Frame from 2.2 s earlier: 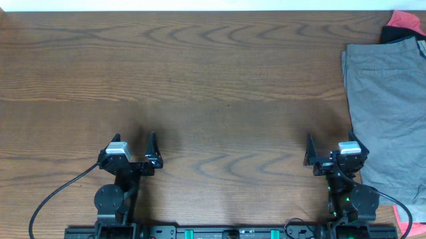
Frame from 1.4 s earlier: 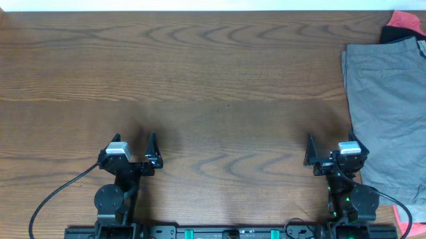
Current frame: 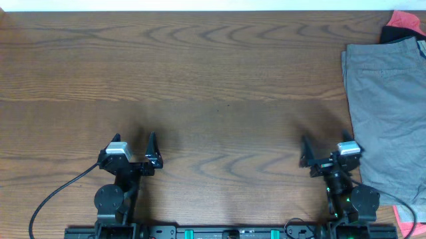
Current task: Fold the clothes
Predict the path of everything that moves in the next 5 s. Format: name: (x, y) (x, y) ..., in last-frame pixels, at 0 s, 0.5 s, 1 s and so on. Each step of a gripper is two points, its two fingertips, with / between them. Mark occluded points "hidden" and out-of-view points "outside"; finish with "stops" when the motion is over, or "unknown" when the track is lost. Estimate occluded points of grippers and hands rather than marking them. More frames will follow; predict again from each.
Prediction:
grey shorts: (393, 121) (393, 121) (393, 121) (393, 121) (393, 121) (393, 121) (393, 121) (389, 121) (380, 121) (327, 121) (275, 125)
robot's right gripper: (303, 136)/(339, 129) (289, 152)/(304, 133) (330, 74)/(369, 76) (338, 32)/(377, 33) (332, 60)/(362, 55) (338, 69)/(365, 65) (350, 71)/(353, 70) (360, 62)/(360, 62) (370, 40)/(370, 40) (249, 60)/(249, 60) (186, 102)/(192, 99)

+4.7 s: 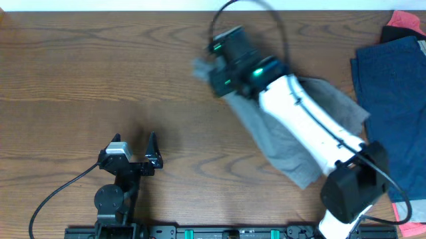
grey shorts: (294, 121) (262, 127) (250, 129) (250, 129) (249, 129) (248, 128) (247, 118) (246, 110) stops
robot's right gripper: (213, 81)/(213, 81) (186, 103)/(209, 91) (296, 89)/(336, 87) (323, 120)/(356, 133) (311, 132)/(335, 145) (313, 136)/(314, 136) (307, 107)/(307, 107) (306, 91)/(314, 94) (301, 96)/(327, 109) (333, 76)/(362, 91) (332, 79)/(361, 94)

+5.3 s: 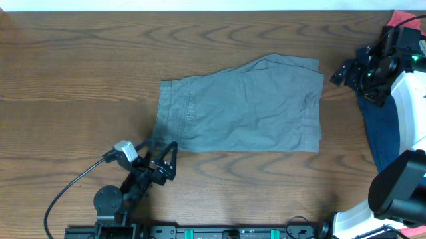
grey shorts: (246, 110) (246, 110) (246, 110) (246, 110) (246, 110) (243, 110) (238, 111) (233, 113) (217, 110) (221, 108) (224, 106)
robot's left gripper: (155, 139)/(176, 143) (157, 134)/(180, 140) (131, 106)/(164, 100) (133, 104)/(161, 96) (143, 117)/(166, 109) (154, 122)/(174, 113) (173, 122)/(181, 119) (161, 128)/(162, 128) (139, 93)/(140, 93) (198, 89)/(199, 89) (222, 103)/(222, 103)

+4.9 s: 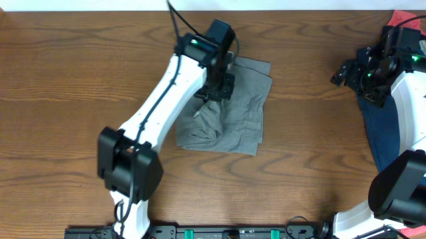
robot's left gripper: (219, 98)/(220, 98) (217, 108)/(233, 111) (215, 102)/(240, 106) (230, 115)/(235, 115) (256, 140)/(257, 140) (255, 157)/(256, 157) (260, 77)/(261, 78) (250, 88)/(250, 88) (244, 79)/(257, 83) (153, 72)/(187, 73) (165, 109)/(187, 103)

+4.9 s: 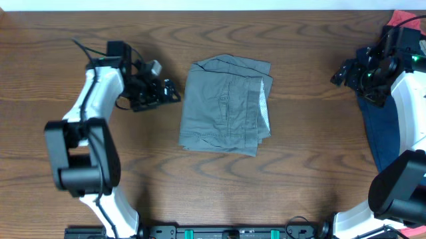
grey shorts: (225, 106) (225, 104) (177, 96) (68, 84) (73, 75) (75, 71) (69, 81) (72, 57) (77, 51) (82, 51) (82, 50)
robot's left gripper: (159, 106)/(182, 100) (196, 113)/(204, 112) (157, 91)/(158, 91) (54, 122)/(54, 118) (74, 97)/(74, 95) (95, 105)/(95, 104) (69, 119)/(69, 119) (85, 83)/(85, 83) (90, 71)/(91, 70) (100, 78)/(101, 78) (87, 78)/(88, 77)

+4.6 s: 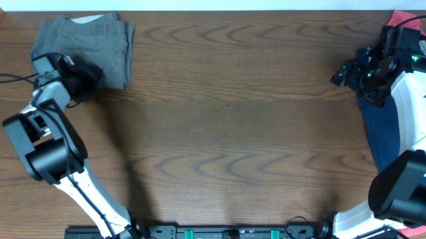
robot's left gripper: (95, 81)/(96, 80) (90, 75)/(92, 73) (93, 76)/(95, 74) (80, 83)/(94, 63) (64, 54)/(65, 52) (67, 80)/(68, 79) (62, 85)/(63, 84) (65, 65)/(66, 64) (75, 82)/(75, 81) (83, 62)/(84, 62) (114, 76)/(117, 73)

